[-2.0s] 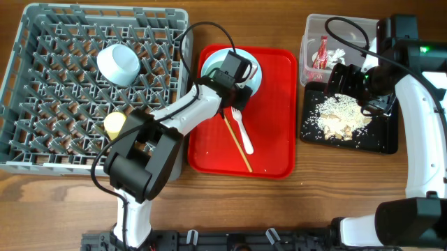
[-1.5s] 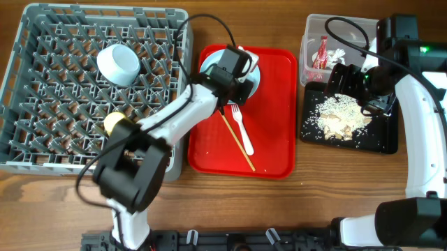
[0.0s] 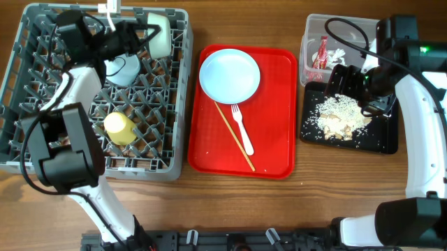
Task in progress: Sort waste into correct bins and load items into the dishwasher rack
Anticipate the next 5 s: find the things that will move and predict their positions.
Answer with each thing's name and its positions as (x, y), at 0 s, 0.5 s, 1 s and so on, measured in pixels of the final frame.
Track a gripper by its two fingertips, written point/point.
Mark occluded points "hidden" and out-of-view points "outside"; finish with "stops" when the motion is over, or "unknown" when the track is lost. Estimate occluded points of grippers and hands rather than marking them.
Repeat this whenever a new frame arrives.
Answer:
pale green bowl: (159, 36) (158, 39) (155, 47) (153, 55) (151, 62) (149, 68) (146, 72) (145, 74) (139, 82) (134, 89) (133, 91)
robot's left gripper: (160, 29)/(160, 29) (159, 30)/(159, 30) (157, 33)/(157, 33) (155, 54)/(155, 54) (162, 64)/(162, 64) (147, 65)/(147, 65) (141, 62)/(141, 62) (142, 65)/(142, 65) (128, 82)/(131, 73) (109, 89)/(117, 71) (99, 84)/(123, 67)

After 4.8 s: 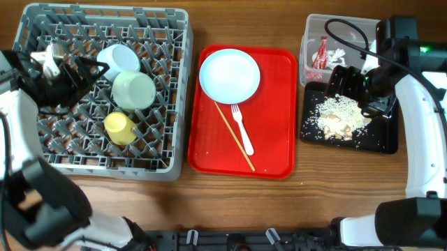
wooden chopstick: (235, 136) (235, 136) (235, 136) (235, 136) (230, 138) (227, 140) (226, 140) (226, 139) (226, 138) (222, 124) (187, 103)
robot's left gripper: (94, 84)/(109, 68) (136, 85)/(167, 72) (189, 104)/(221, 93) (209, 132)/(239, 124) (209, 138)/(237, 131) (218, 136)/(226, 134) (220, 136)/(224, 135) (223, 134)/(223, 134) (223, 133)/(224, 133) (225, 119)/(226, 119) (180, 82)/(180, 82)

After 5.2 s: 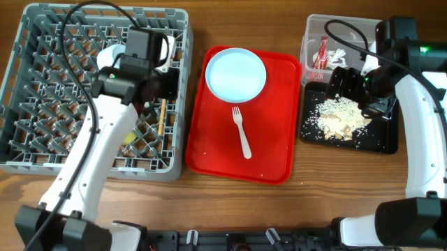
wooden chopstick: (165, 95) (171, 95) (175, 95) stops
white plastic fork: (242, 132) (242, 132) (242, 132) (242, 132) (242, 132) (240, 132) (240, 131) (241, 130) (233, 125) (193, 104) (170, 90)
robot's left gripper: (167, 80)/(167, 80) (158, 84)/(173, 87) (199, 95)/(217, 95) (234, 122)/(253, 122) (233, 125)/(251, 125) (239, 125)/(243, 125) (241, 125)/(242, 125) (243, 124)/(243, 124) (237, 126)/(237, 126) (183, 85)/(183, 85) (162, 84)/(174, 84)

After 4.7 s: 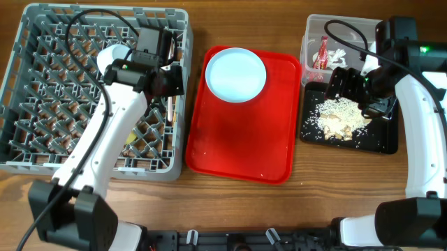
white plastic fork: (170, 93) (170, 88) (170, 83) stops
light blue plate: (236, 75) (236, 75) (236, 75) (235, 77) (233, 88) (234, 91) (230, 92) (225, 93) stops
robot's left gripper: (171, 83)/(171, 83) (160, 82)/(180, 81) (222, 69)/(243, 77) (231, 91)/(248, 101) (243, 115)/(253, 122) (245, 115)/(248, 118) (243, 113)/(243, 113) (248, 100)/(248, 100) (243, 77)/(243, 77) (234, 93)/(253, 106) (232, 109)/(251, 123)

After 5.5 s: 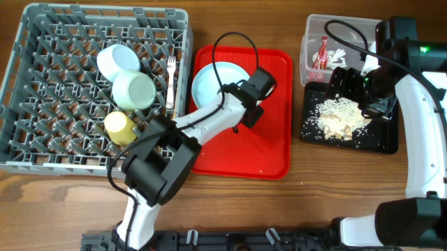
light blue plate: (222, 90) (217, 91) (217, 78) (205, 59) (199, 60) (207, 87) (230, 99) stops
robot's left gripper: (243, 110)/(243, 110) (238, 111)/(238, 111) (241, 96)/(241, 96) (240, 76)/(240, 76) (214, 55)/(214, 55) (179, 36)/(179, 36) (183, 43)/(183, 43) (185, 59)/(185, 59) (187, 65)/(191, 54) (189, 60)/(190, 58) (183, 66)/(187, 59)

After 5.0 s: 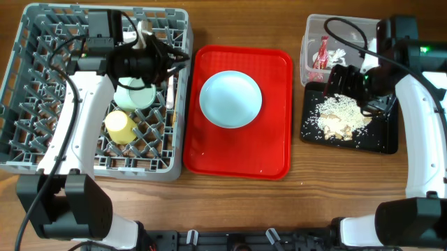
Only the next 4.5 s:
light blue plate: (230, 99) (230, 99) (230, 99) (230, 99) (230, 99) (230, 99) (229, 88) (222, 71) (205, 70) (188, 69)
robot's left gripper: (183, 66)/(187, 59) (137, 82)/(152, 71) (129, 89)/(145, 78) (128, 90)/(144, 79) (128, 91)/(144, 79) (128, 91)/(144, 79) (125, 91)/(142, 79) (125, 89)/(145, 76) (149, 68)/(163, 54) (159, 63)/(166, 52)
robot's right gripper: (323, 91)/(359, 105) (287, 78)/(321, 86) (249, 99)/(274, 104) (257, 105)/(265, 107) (259, 105)/(264, 107) (258, 108)/(259, 109) (259, 100)/(260, 100) (256, 73)/(256, 73) (242, 73)/(242, 73) (225, 76)/(225, 76)

